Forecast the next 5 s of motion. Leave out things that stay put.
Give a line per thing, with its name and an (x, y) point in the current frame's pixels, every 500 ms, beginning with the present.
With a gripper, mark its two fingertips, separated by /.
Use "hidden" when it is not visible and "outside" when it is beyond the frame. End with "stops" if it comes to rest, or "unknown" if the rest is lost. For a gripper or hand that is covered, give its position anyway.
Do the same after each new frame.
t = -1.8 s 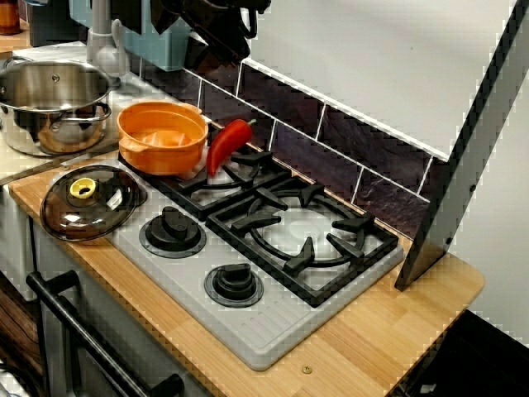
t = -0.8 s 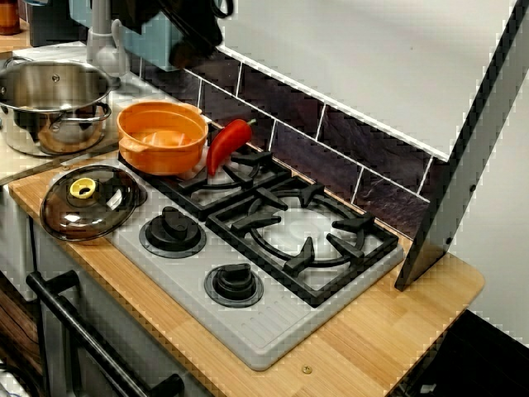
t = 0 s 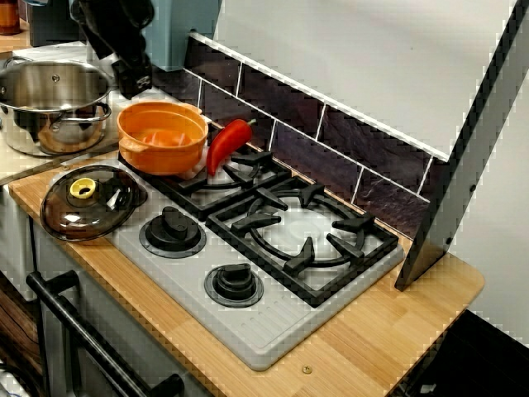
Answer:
black robot gripper: (134, 93)/(101, 56) (105, 119)/(82, 84) (89, 145)/(74, 116) (81, 161)/(69, 134) (74, 178)/(64, 152) (72, 186)/(64, 159) (74, 189)/(66, 162) (76, 192)/(69, 164) (78, 195)/(71, 167) (80, 195)/(74, 168) (82, 200)/(77, 172)

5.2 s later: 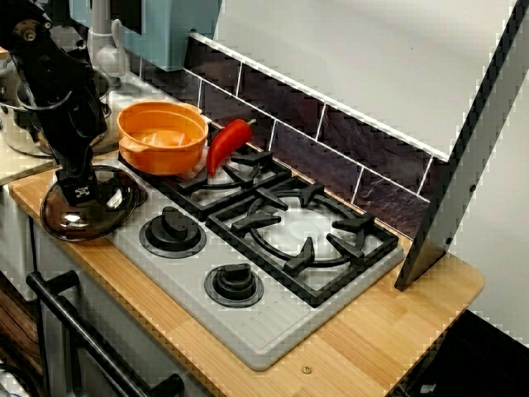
glass lid with yellow knob: (89, 203) (89, 203) (95, 199) (102, 194) (102, 193) (95, 192) (91, 190) stops
black robot gripper: (83, 203)/(78, 175) (84, 208)/(79, 179) (92, 210)/(87, 183) (99, 207)/(94, 182) (93, 205)/(89, 183) (76, 204)/(75, 183) (70, 198)/(70, 180) (73, 194)/(71, 172) (79, 195)/(74, 167) (83, 190)/(79, 162) (87, 190)/(82, 163)

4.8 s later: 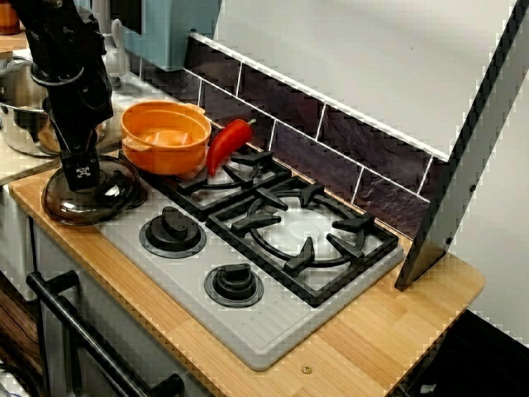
black robot gripper: (85, 189)/(80, 161) (89, 191)/(84, 166) (90, 194)/(86, 171) (88, 190)/(85, 172) (65, 196)/(67, 177) (64, 197)/(64, 177) (65, 204)/(63, 175) (71, 197)/(68, 167) (81, 199)/(77, 170) (91, 203)/(87, 179) (90, 203)/(87, 182)

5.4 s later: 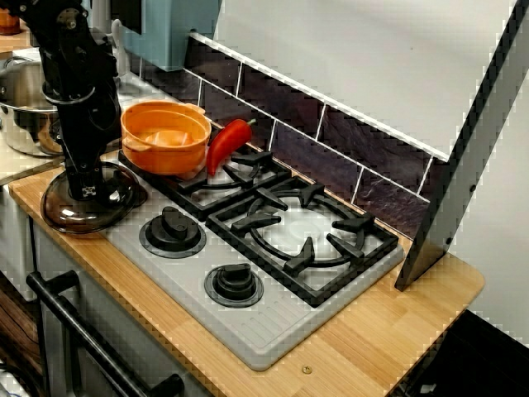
glass lid with yellow knob: (89, 198) (87, 195) (84, 178) (84, 160) (97, 142) (116, 130) (143, 140) (173, 145) (202, 142) (243, 159) (264, 162)
black robot gripper: (88, 201)/(85, 183) (84, 197)/(82, 179) (81, 176)/(78, 159) (80, 156)/(77, 140) (93, 139)/(90, 122) (112, 128)/(107, 112) (137, 141)/(131, 124) (167, 146)/(161, 129) (199, 147)/(191, 131) (246, 164)/(235, 150) (270, 169)/(257, 155)

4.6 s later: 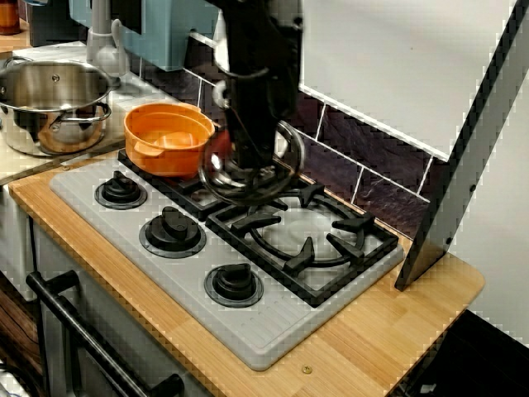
glass lid with yellow knob: (251, 163) (267, 162) (284, 171) (283, 174) (281, 177) (276, 179) (269, 182) (274, 193) stops
black robot gripper: (255, 168)/(244, 154) (273, 169)/(260, 156) (291, 176)/(274, 161) (290, 176)/(273, 161) (289, 176)/(272, 160) (284, 176)/(267, 160) (276, 180)/(260, 163) (284, 188)/(268, 165) (292, 202)/(274, 160) (278, 182)/(262, 144) (244, 159)/(229, 123)

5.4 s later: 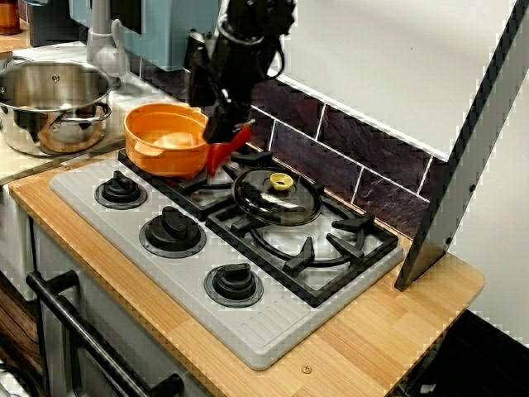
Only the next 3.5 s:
black robot gripper: (213, 141)/(198, 105) (191, 132)/(173, 96) (181, 128)/(162, 93) (175, 129)/(157, 94) (164, 127)/(145, 92) (144, 113)/(123, 79) (138, 113)/(117, 80) (144, 114)/(121, 83)

